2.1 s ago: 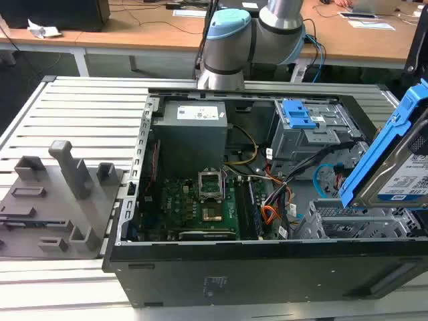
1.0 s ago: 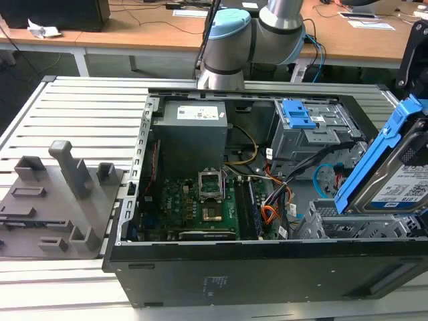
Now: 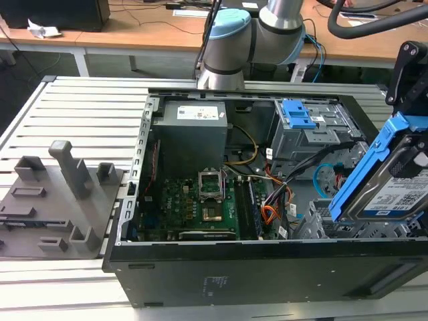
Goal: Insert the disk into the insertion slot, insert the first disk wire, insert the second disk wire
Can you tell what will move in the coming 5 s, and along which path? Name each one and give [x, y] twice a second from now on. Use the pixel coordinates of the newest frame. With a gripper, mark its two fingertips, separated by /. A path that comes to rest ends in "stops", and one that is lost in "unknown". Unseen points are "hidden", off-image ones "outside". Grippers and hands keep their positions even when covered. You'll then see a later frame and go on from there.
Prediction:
hard disk in blue caddy: [399, 173] [396, 177] [393, 179] [389, 175] [385, 172] [382, 169] [379, 168] [378, 170] [377, 173] [375, 176] [373, 180]
gripper: [387, 151]/[401, 170] [384, 155]/[397, 174] [380, 160]/[393, 179] [379, 162]/[391, 181] [377, 162]/[389, 181] [370, 152]/[382, 169] [366, 146]/[377, 163] [365, 148]/[376, 165] [362, 153]/[373, 170] [358, 160]/[368, 176] [354, 166]/[364, 182]

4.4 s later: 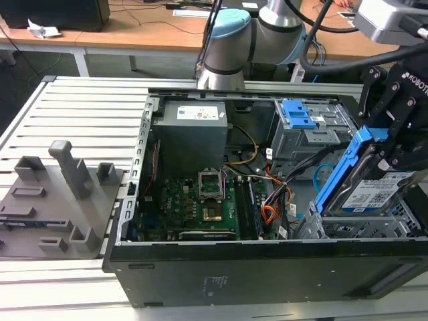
hard disk in blue caddy: [376, 175] [374, 179] [372, 184] [370, 188] [353, 213] [346, 223] stops
gripper: [359, 158]/[369, 175] [355, 164]/[365, 181] [352, 169]/[361, 185] [352, 169]/[361, 186] [350, 165]/[364, 189] [350, 165]/[364, 189] [353, 173]/[359, 183] [356, 177]/[356, 178] [357, 177]/[358, 177] [359, 178]/[360, 179] [356, 183]/[356, 184]

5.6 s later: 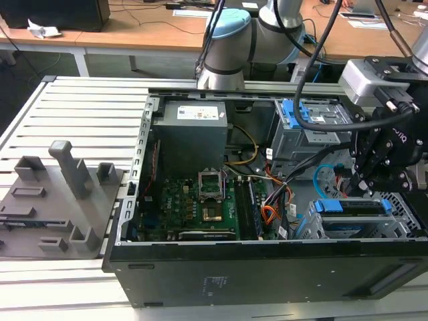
gripper: [354, 189]/[354, 190] [356, 192]/[356, 193] [356, 192]/[356, 193] [357, 192]/[357, 193] [365, 192]/[365, 192] [371, 189]/[372, 189] [374, 185]/[374, 186] [373, 184]/[375, 187] [370, 177]/[379, 192] [367, 173]/[376, 188] [364, 168]/[372, 182]

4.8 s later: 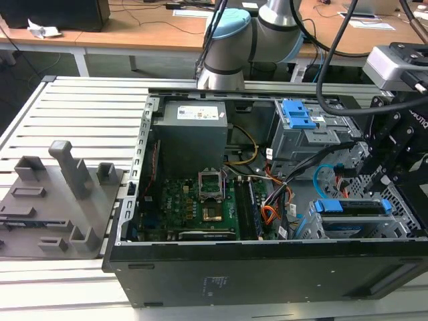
red-orange disk wire with black connector: [343, 177] [343, 177] [343, 177] [343, 177] [343, 177] [343, 177] [343, 177] [343, 177] [345, 180] [348, 183] [351, 189]
gripper: [366, 171]/[375, 186] [362, 166]/[371, 180] [357, 161]/[365, 174] [351, 158]/[358, 170] [348, 161]/[355, 173] [347, 164]/[354, 177] [349, 169]/[351, 172] [349, 169]/[351, 172] [353, 171]/[355, 174] [356, 176]/[358, 180] [360, 183]/[362, 187]

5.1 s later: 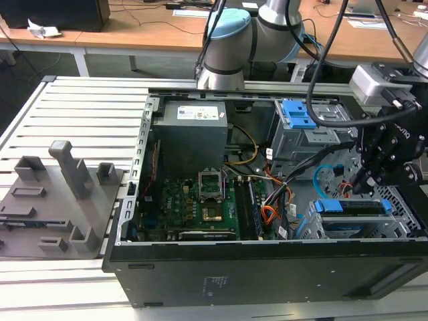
red-orange disk wire with black connector: [352, 190] [353, 192] [354, 193] [354, 194] [354, 195] [356, 196] [358, 197] stops
gripper: [360, 183]/[363, 187] [362, 186]/[364, 190] [362, 188]/[365, 191] [361, 189]/[364, 193] [361, 190]/[363, 193] [364, 191]/[366, 195] [367, 193]/[369, 197] stops

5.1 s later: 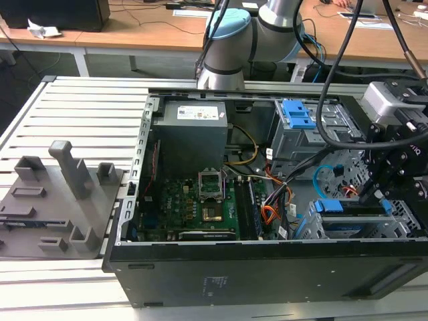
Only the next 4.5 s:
gripper: [368, 193]/[370, 197] [367, 195]/[370, 199] [367, 196]/[369, 200] [366, 193]/[371, 201] [375, 182]/[380, 190] [379, 176]/[385, 185] [382, 180]/[382, 180] [381, 180]/[382, 180] [373, 181]/[373, 181] [366, 181]/[367, 181]

